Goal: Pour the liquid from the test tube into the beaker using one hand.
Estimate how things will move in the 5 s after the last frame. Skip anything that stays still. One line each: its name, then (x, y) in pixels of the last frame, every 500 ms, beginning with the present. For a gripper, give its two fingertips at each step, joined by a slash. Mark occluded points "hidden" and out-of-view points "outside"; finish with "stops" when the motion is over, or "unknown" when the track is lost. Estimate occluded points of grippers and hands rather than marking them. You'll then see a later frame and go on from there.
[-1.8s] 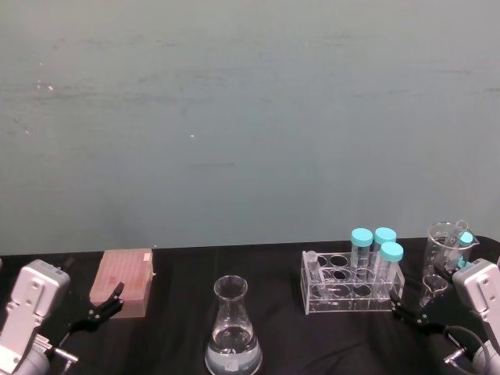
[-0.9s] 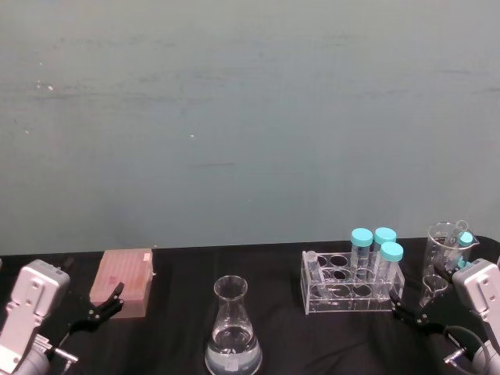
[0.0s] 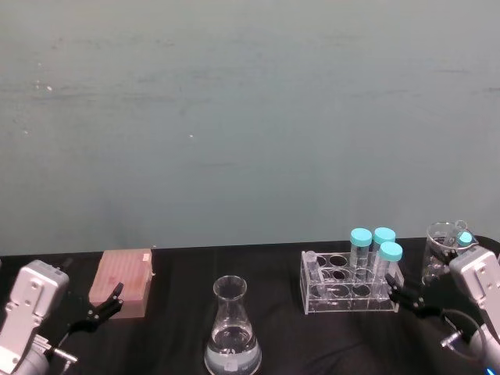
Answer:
right gripper: (387, 276)/(432, 250) (363, 251)/(404, 219) (337, 247)/(372, 210) (316, 256)/(347, 219) (305, 264)/(334, 226) (299, 269)/(327, 231) (295, 273)/(322, 234) (294, 275)/(320, 238) (294, 276)/(319, 239) (296, 273)/(317, 243) (301, 267)/(315, 251)

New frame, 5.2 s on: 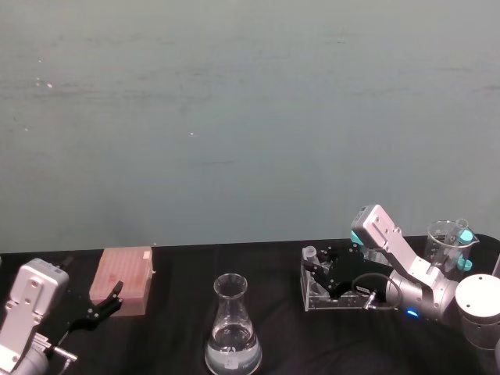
small clear uncapped test tube: (316, 271) (316, 271) (314, 252) (316, 224) (305, 216) (278, 227) (259, 241) (253, 244) stops
right gripper: (304, 264)/(315, 255) (304, 264)/(315, 255) (302, 246)/(313, 236) (302, 216)/(313, 205) (287, 211)/(298, 198) (260, 226)/(268, 212) (241, 245)/(248, 229) (238, 250)/(242, 235) (239, 251)/(239, 240) (241, 253)/(239, 244) (244, 255)/(241, 246)

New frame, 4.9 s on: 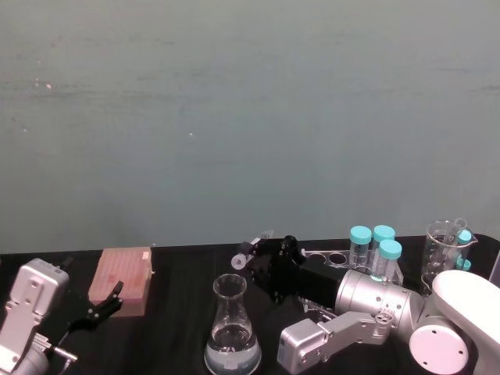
small clear uncapped test tube: (252, 248) (253, 248) (253, 248) (252, 246) (250, 244) (251, 241) (251, 239) (251, 238) (251, 237) (268, 228) (307, 210)
right gripper: (244, 255)/(241, 246) (245, 254)/(241, 247) (247, 253)/(241, 248) (247, 252)/(241, 247) (246, 252)/(239, 246) (247, 250)/(239, 244) (247, 249)/(238, 243) (247, 248)/(238, 243) (247, 248)/(239, 243) (261, 236)/(257, 227) (292, 210)/(299, 195)

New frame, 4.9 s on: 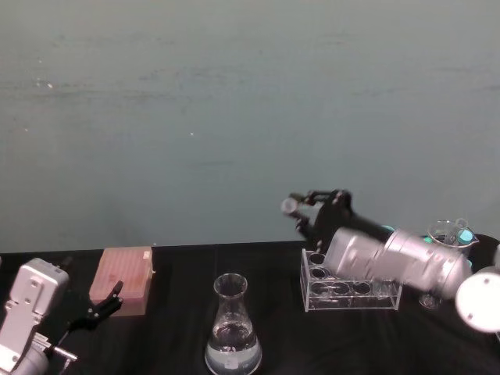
small clear uncapped test tube: (301, 210) (330, 209) (326, 220) (320, 231) (314, 239) (315, 244) (316, 249) (318, 254) (318, 260) (318, 267) (317, 269)
right gripper: (287, 212)/(292, 196) (314, 201)/(326, 188) (314, 212)/(327, 203) (309, 225)/(322, 217) (304, 231)/(317, 223) (304, 236)/(317, 228) (306, 241)/(318, 233) (308, 246)/(320, 237) (306, 247)/(317, 235) (302, 254)/(318, 232) (299, 261)/(321, 230)

